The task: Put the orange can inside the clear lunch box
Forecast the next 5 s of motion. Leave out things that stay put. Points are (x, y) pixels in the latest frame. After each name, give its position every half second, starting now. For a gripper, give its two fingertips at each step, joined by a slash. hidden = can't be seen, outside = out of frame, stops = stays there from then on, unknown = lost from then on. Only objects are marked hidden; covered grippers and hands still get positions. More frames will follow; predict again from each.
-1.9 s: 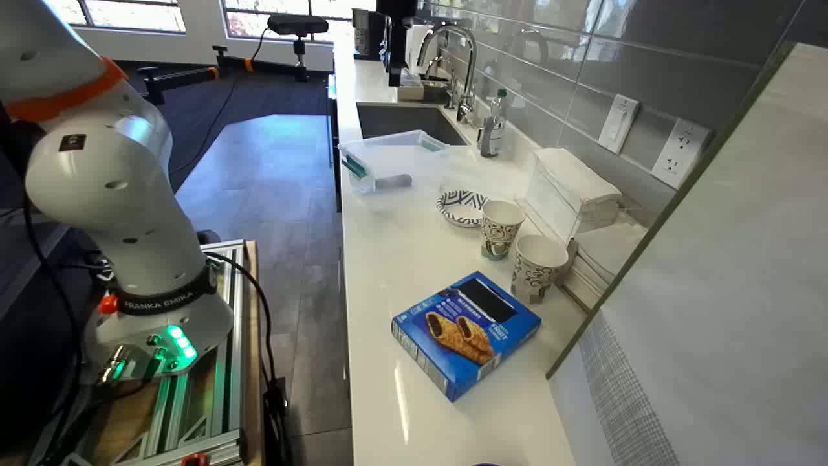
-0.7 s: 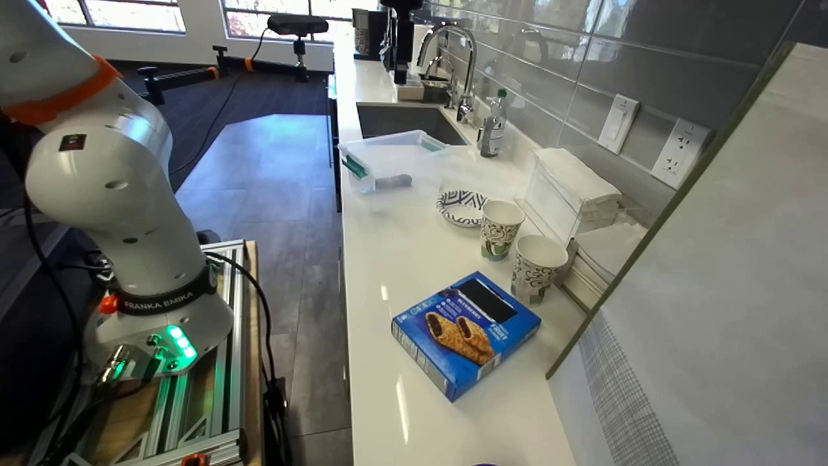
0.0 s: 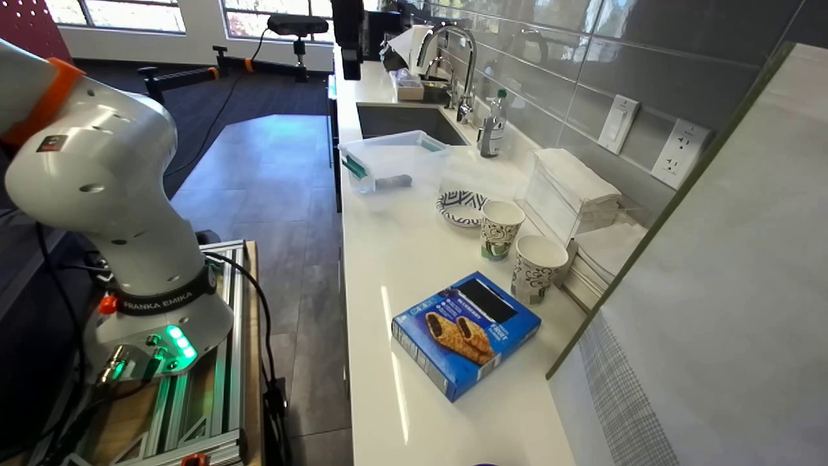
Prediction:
gripper: (355, 81)/(358, 66) (401, 180)/(410, 145) (420, 306)/(446, 241) (421, 316)/(449, 250) (415, 406)/(453, 327) outside/(450, 407) outside/(480, 434) outside outside outside/(516, 454) outside/(506, 439)

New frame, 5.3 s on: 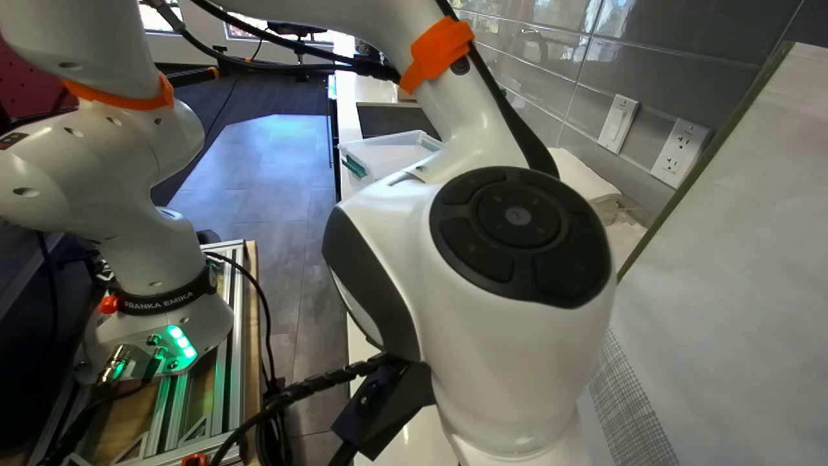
gripper: outside/(502, 432) outside/(502, 426) outside/(502, 420) outside/(496, 417) outside/(491, 416) outside/(501, 430) outside/(512, 442) outside/(521, 450) outside/(536, 453) outside/(544, 459) outside/(529, 450)

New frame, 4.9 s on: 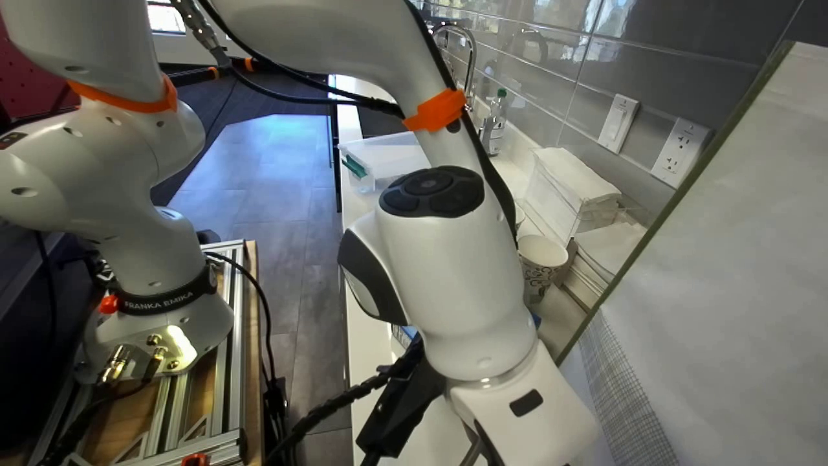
orange can with purple lid: hidden (508, 431) (472, 324) (433, 209) (421, 187) (404, 172) (403, 159) (405, 145) (406, 135) (404, 149) (401, 159)
gripper: outside/(534, 454) outside/(503, 402) (509, 337)/(507, 280) (431, 209)/(422, 168) (422, 204)/(413, 163) (412, 181)/(393, 148) (414, 160)/(385, 138) (422, 143)/(388, 132) (423, 132)/(391, 129) (424, 146)/(393, 146) (414, 157)/(385, 157)

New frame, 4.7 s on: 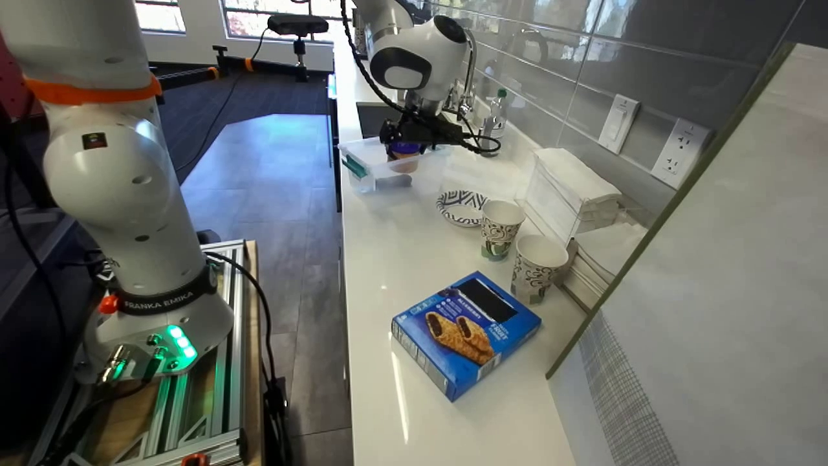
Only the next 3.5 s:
orange can with purple lid: (404, 155) (399, 161) (395, 167) stops
gripper: (419, 153)/(389, 152) (412, 160)/(383, 160) (410, 164)/(381, 165) (410, 159)/(381, 161) (413, 144)/(383, 146) (423, 122)/(388, 118) (414, 117)/(376, 108) (403, 63)/(366, 56)

